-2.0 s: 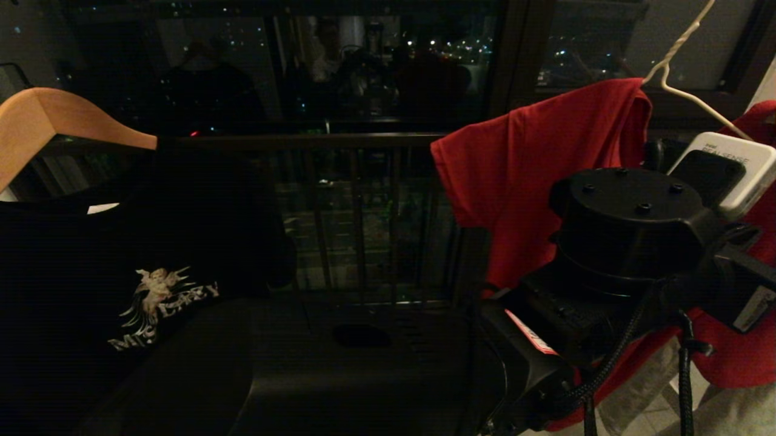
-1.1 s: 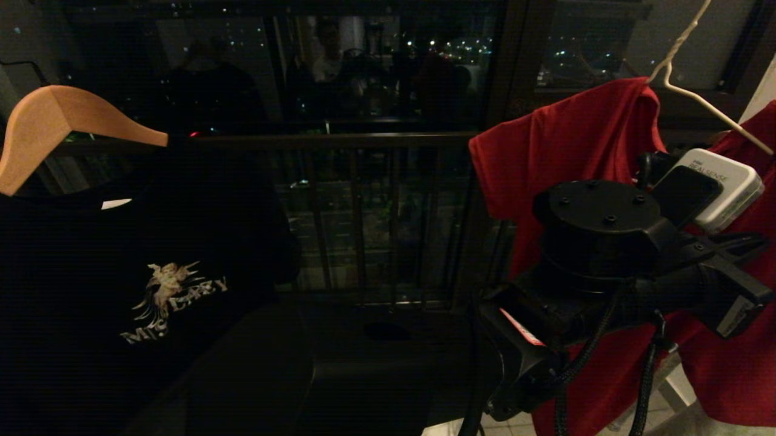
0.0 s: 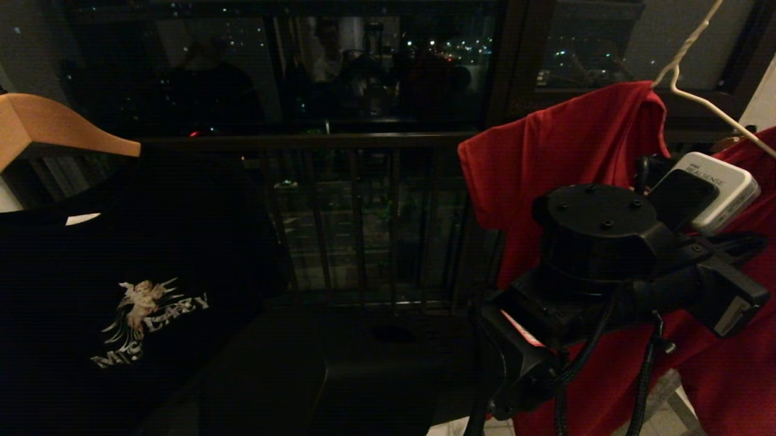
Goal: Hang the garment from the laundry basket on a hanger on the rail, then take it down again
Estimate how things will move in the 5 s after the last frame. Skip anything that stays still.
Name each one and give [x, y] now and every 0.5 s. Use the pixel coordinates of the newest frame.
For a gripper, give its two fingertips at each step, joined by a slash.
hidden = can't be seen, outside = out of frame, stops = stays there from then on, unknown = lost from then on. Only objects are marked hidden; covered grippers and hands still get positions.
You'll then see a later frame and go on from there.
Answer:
red T-shirt: [645, 269] [650, 269] [652, 266] [650, 266] [640, 264] [629, 261] [614, 254] [610, 249] [610, 246] [609, 240] [615, 250]
white wire hanger: [680, 126] [684, 126] [686, 126] [684, 127] [671, 127] [660, 126] [646, 124] [650, 125] [658, 123] [662, 122] [667, 124]
robot's left gripper: outside [774, 243]/outside [769, 244]/[774, 246] [769, 244]/[774, 247] [767, 247]/[772, 250] [731, 239]/[736, 242] [677, 240]/[681, 242] [621, 279]/[624, 281] [552, 266]/[555, 267] [520, 252]/[522, 253] [458, 181]/[468, 185]

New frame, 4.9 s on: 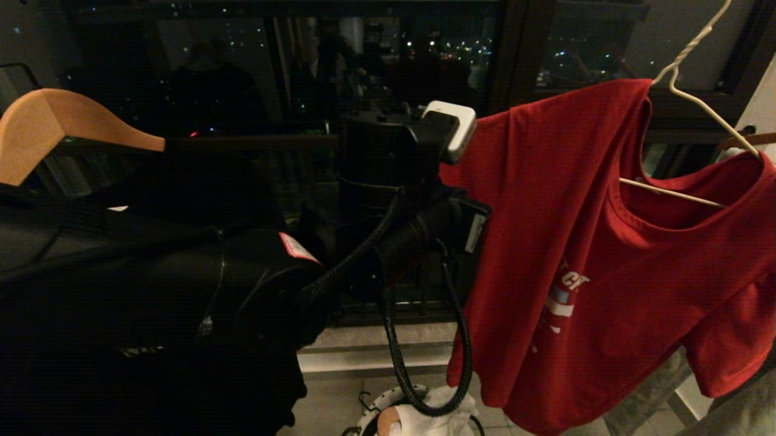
red T-shirt: [616, 249] [611, 252] [601, 247] [609, 255] [621, 264] [620, 263] [620, 265] [615, 265] [614, 266] [618, 269] [622, 272]
white wire hanger: [668, 124] [659, 125] [641, 125] [652, 126] [671, 127] [668, 129] [666, 129] [655, 128] [650, 129] [655, 131] [658, 132]
robot's left gripper: [466, 190]/[471, 192] [413, 149]/[454, 160] [452, 157]/[520, 170] [516, 125]/[611, 137] [552, 124]/[649, 153] [550, 127]/[641, 160] [551, 127]/[642, 160] [549, 131]/[638, 164] [537, 130]/[623, 162] [532, 130]/[616, 161] [530, 127]/[613, 159]
robot's right gripper: outside outside outside outside outside outside outside outside [727, 55]/[728, 55] [654, 54]/[655, 54] [632, 58]/[633, 58]

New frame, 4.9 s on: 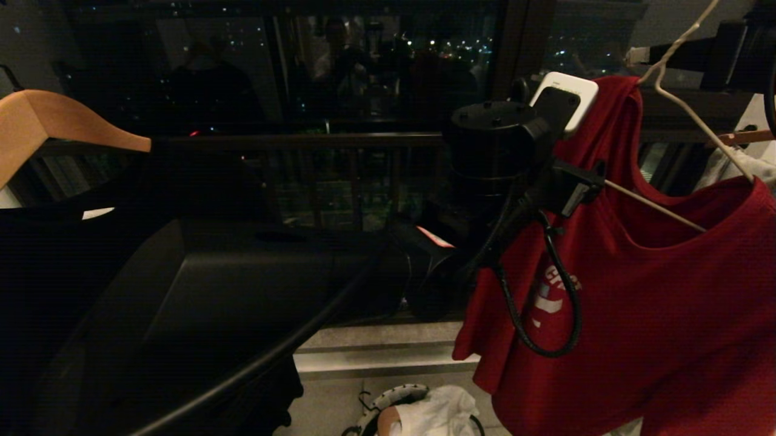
red T-shirt: [622, 271] [620, 276] [611, 279] [591, 279] [575, 280] [563, 284] [566, 277] [570, 271] [568, 267] [576, 270] [585, 274]
white wire hanger: [660, 132] [650, 133] [640, 132] [630, 130] [627, 125] [629, 118] [639, 114] [638, 111] [639, 111] [639, 118] [639, 125]
robot's left gripper: [530, 128]/[614, 160] [527, 116]/[612, 146] [534, 115]/[620, 147] [522, 120]/[602, 151] [520, 122]/[598, 153] [521, 123]/[599, 155] [523, 124]/[602, 156] stops
robot's right gripper: [634, 59]/[634, 59] [627, 57]/[628, 57] [624, 55]/[625, 55] [622, 56]/[623, 56] [621, 54]/[622, 54] [624, 59]/[625, 59] [661, 72]/[662, 72] [679, 98]/[680, 98] [663, 108]/[664, 108] [640, 110]/[641, 110] [628, 122]/[629, 122]

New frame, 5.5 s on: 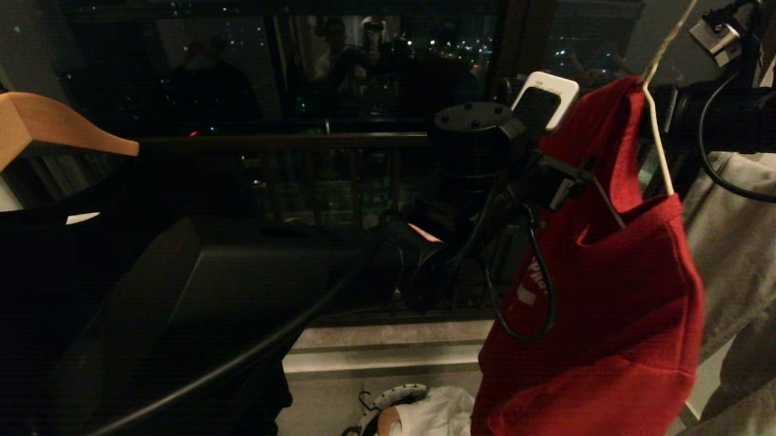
red T-shirt: [595, 279] [610, 279] [616, 280] [611, 284] [610, 283] [613, 279] [601, 279] [580, 270] [567, 264] [565, 264] [550, 265]
white wire hanger: [639, 133] [649, 136] [652, 138] [645, 137] [641, 137] [638, 136] [631, 134] [617, 130] stops
robot's left gripper: [524, 123]/[604, 154] [522, 126]/[599, 159] [535, 125]/[616, 160] [550, 119]/[638, 154] [549, 131]/[633, 168] [524, 127]/[601, 160] [520, 125]/[595, 160] [533, 132]/[577, 154] [544, 140]/[547, 141] [539, 133]/[542, 134] [537, 116]/[540, 117]
robot's right gripper: [591, 129]/[591, 129] [587, 133]/[587, 134] [593, 133]/[593, 133] [594, 130]/[595, 130] [595, 129]/[596, 129] [599, 125]/[599, 125] [605, 120]/[605, 120] [609, 116]/[609, 117] [612, 117]/[613, 117] [617, 115]/[617, 116] [623, 108]/[624, 109]

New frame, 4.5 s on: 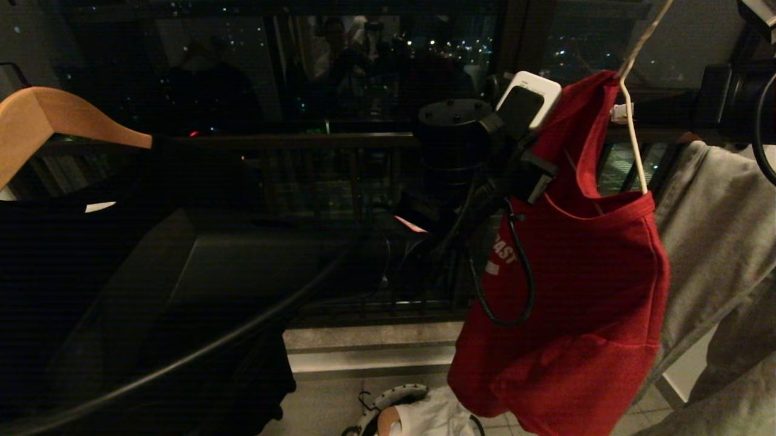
red T-shirt: [566, 264] [551, 265] [533, 261] [531, 266] [556, 275] [571, 280] [568, 277] [564, 276] [561, 269] [573, 255] [596, 260]
white wire hanger: [616, 128] [613, 127] [599, 127] [596, 128] [619, 127] [636, 126] [643, 127] [634, 126] [625, 125] [632, 125] [651, 129]
robot's left gripper: [539, 133]/[542, 134] [538, 117]/[541, 118] [521, 118]/[523, 119] [509, 114]/[530, 122] [492, 160]/[538, 182] [443, 204]/[445, 205] [394, 236]/[397, 237] [382, 238]/[384, 239] stops
robot's right gripper: [616, 115]/[617, 116] [622, 108]/[623, 109] [635, 103]/[636, 104] [639, 103]/[639, 104] [642, 107]/[643, 108] [657, 122]/[658, 122] [661, 113]/[674, 121] [652, 109]/[686, 124] [651, 119]/[676, 126] [663, 117]/[664, 117] [672, 94]/[673, 94]

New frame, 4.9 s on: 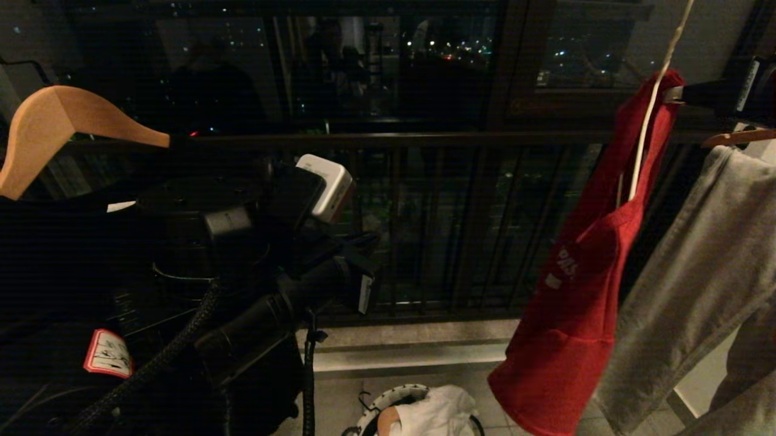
red T-shirt: [586, 264] [625, 248] [631, 240] [625, 248] [602, 246] [576, 242] [580, 242] [599, 238] [595, 231] [577, 235] [567, 237]
white wire hanger: [645, 128] [667, 130] [676, 127] [661, 127] [645, 122] [630, 115] [631, 113] [638, 113] [635, 110] [627, 107] [625, 103]
robot's right gripper: [672, 99]/[673, 99] [679, 65]/[680, 65] [669, 68]/[670, 68] [659, 73]/[660, 73] [643, 104]/[644, 105] [633, 102]/[634, 102] [630, 110]/[631, 110] [634, 97]/[634, 98] [625, 94]/[626, 95] [606, 117]/[607, 117] [608, 131]/[609, 132]

